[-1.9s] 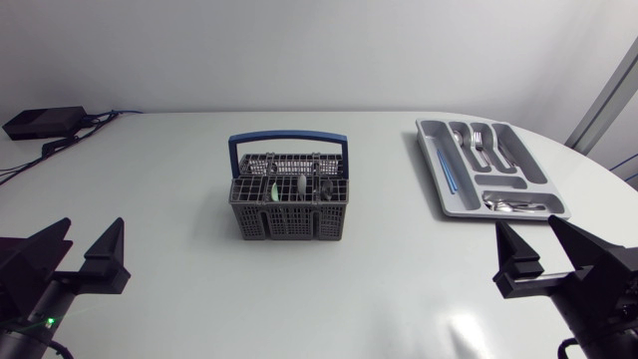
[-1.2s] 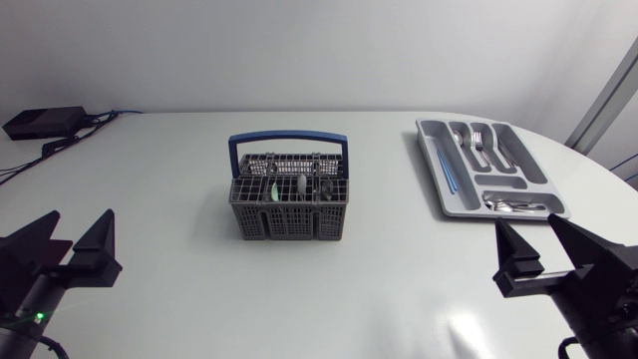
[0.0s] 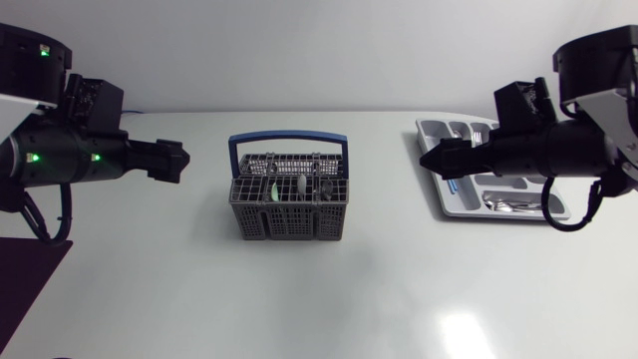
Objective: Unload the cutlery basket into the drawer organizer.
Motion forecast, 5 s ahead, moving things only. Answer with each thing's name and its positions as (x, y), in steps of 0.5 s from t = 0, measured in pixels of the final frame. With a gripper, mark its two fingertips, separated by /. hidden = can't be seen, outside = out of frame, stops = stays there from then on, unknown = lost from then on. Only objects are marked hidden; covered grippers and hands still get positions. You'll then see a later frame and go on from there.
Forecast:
small metal spoon: (326, 196) (326, 196) (326, 196) (326, 196) (326, 196) (326, 196) (326, 196) (326, 196) (326, 197) (326, 194) (328, 177)
robot's left gripper: (143, 159)/(193, 167) (178, 168)/(221, 180) (192, 182)/(233, 199) (187, 173)/(228, 188) (182, 181)/(223, 196) (181, 182)/(222, 198) (185, 182)/(225, 198) (195, 185)/(234, 204) (197, 191)/(236, 211) stops
robot's right gripper: (419, 163)/(459, 160) (377, 169)/(415, 165) (343, 167)/(382, 162) (324, 178)/(364, 165) (309, 185)/(345, 172) (320, 183)/(348, 177) (323, 195)/(344, 191) (318, 194)/(334, 191) (323, 198)/(327, 197) (326, 190)/(326, 190) (325, 170)/(325, 170)

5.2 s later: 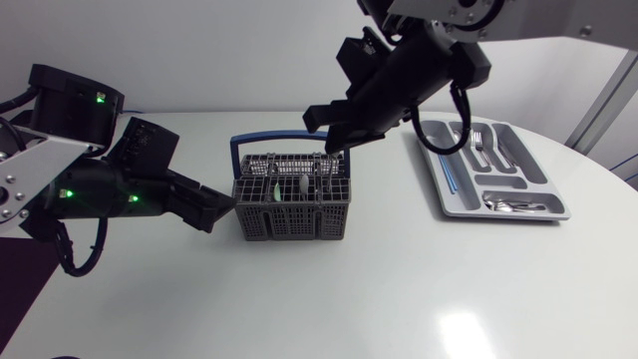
small metal spoon: (330, 170) (396, 153) (497, 172) (524, 192) (514, 202) stops
robot's right gripper: (329, 153)/(329, 153) (398, 138)/(399, 138) (498, 162)/(498, 162) (524, 187)/(524, 187) (499, 195)/(520, 191) (427, 144)/(460, 142) (330, 150)/(368, 143) (299, 180)/(334, 172) (298, 186)/(321, 180) (297, 189)/(309, 187) (301, 189)/(303, 189)

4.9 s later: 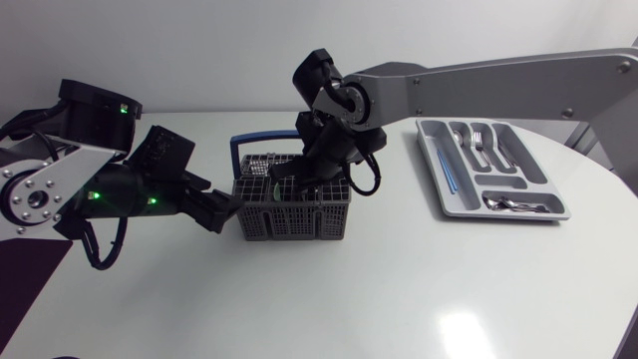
grey plastic spoon: (304, 193) (305, 184) (306, 174) (322, 164) (395, 151) (498, 169) (547, 187) (531, 199) (521, 205) stops
robot's left gripper: (211, 191)/(246, 213) (211, 191)/(246, 213) (211, 192)/(247, 214) (212, 192)/(248, 214) (213, 194)/(248, 217) (218, 199)/(252, 223) (218, 202)/(253, 226) (217, 202)/(252, 227) (217, 202)/(252, 227) (216, 201)/(251, 226) (205, 197)/(240, 220)
robot's right gripper: (300, 190)/(305, 189) (302, 189)/(302, 189) (300, 175)/(301, 174) (308, 146)/(309, 146) (369, 125)/(370, 125) (509, 161)/(509, 161) (543, 181)/(543, 181) (510, 197)/(530, 192) (465, 164)/(503, 160) (371, 154)/(413, 147) (310, 151)/(358, 146)

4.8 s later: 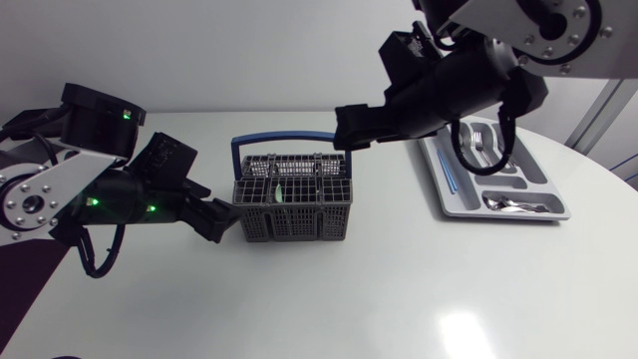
light green plastic spoon: (281, 201) (281, 201) (281, 201) (281, 201) (281, 201) (281, 201) (281, 201) (280, 193) (278, 172) (318, 171) (398, 185)
robot's left gripper: (210, 199)/(245, 223) (198, 193)/(233, 217) (191, 201)/(225, 226) (190, 208)/(222, 235) (191, 209)/(224, 236) (193, 212)/(225, 239) (193, 216)/(225, 243) (193, 216)/(225, 243) (194, 216)/(226, 244) stops
robot's right gripper: (331, 149)/(377, 142) (280, 163)/(330, 162) (253, 185)/(302, 193) (259, 189)/(301, 198) (267, 191)/(294, 197) (274, 195)/(283, 197) (280, 197)/(281, 197) (275, 185)/(276, 185) (275, 155)/(275, 155) (282, 135)/(282, 135) (393, 178)/(394, 178)

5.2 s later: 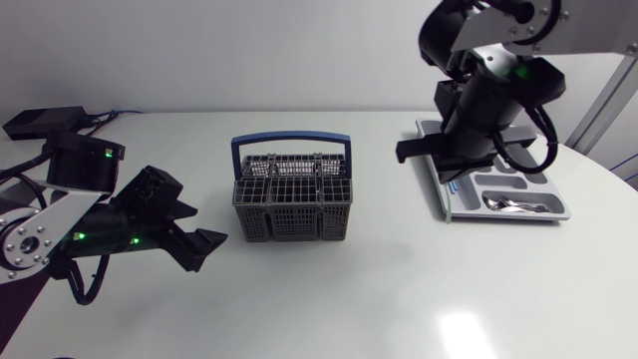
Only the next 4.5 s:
light green plastic spoon: (448, 196) (529, 179) (545, 195) (525, 204) (525, 204) (525, 204) hidden hidden (525, 204) (525, 204)
robot's left gripper: (198, 218)/(229, 247) (196, 218)/(227, 248) (194, 220)/(226, 250) (193, 219)/(225, 250) (179, 210)/(215, 238) (137, 178)/(182, 200) (102, 168)/(155, 187) (85, 196)/(142, 209) (88, 225)/(141, 228) (86, 224)/(140, 228)
robot's right gripper: (444, 184)/(445, 184) (523, 170)/(523, 170) (536, 188)/(536, 188) (475, 191)/(505, 191) (460, 151)/(500, 150) (463, 151)/(507, 150) (475, 183)/(523, 180) (488, 210)/(539, 206) (497, 219)/(552, 216) (502, 221)/(559, 221)

